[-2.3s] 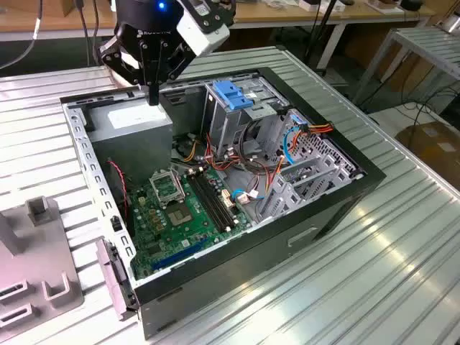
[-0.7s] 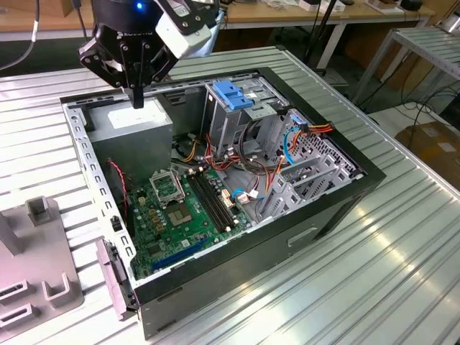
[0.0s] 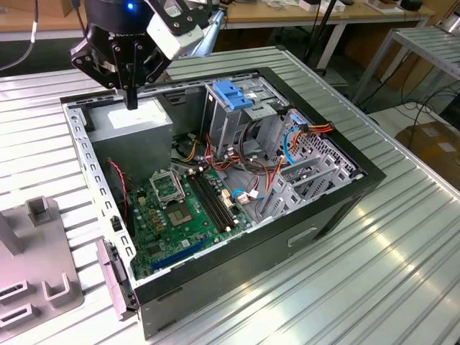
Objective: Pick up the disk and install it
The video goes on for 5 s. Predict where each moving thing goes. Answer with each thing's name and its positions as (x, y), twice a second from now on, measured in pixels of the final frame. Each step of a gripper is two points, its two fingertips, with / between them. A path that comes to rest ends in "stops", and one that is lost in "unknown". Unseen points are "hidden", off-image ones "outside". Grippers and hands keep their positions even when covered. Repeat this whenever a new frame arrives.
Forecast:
gripper: (135, 108)/(134, 108) (131, 109)/(131, 109) (127, 109)/(127, 109) (122, 110)/(122, 110) (117, 111)/(117, 111) (111, 113)/(111, 113) (107, 114)/(107, 114) (102, 115)/(101, 115) (93, 117)/(92, 117) (79, 119)/(79, 119) (60, 123)/(60, 124)

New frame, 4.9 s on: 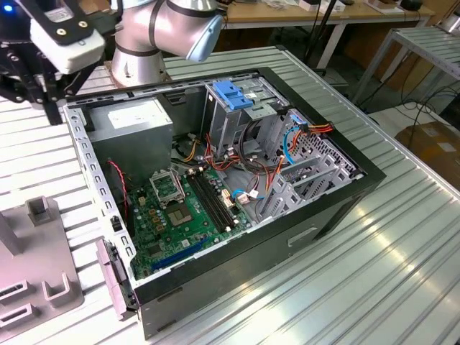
gripper: (64, 123)/(64, 123) (41, 127)/(41, 128) (18, 132)/(17, 132) outside outside outside outside outside outside stops

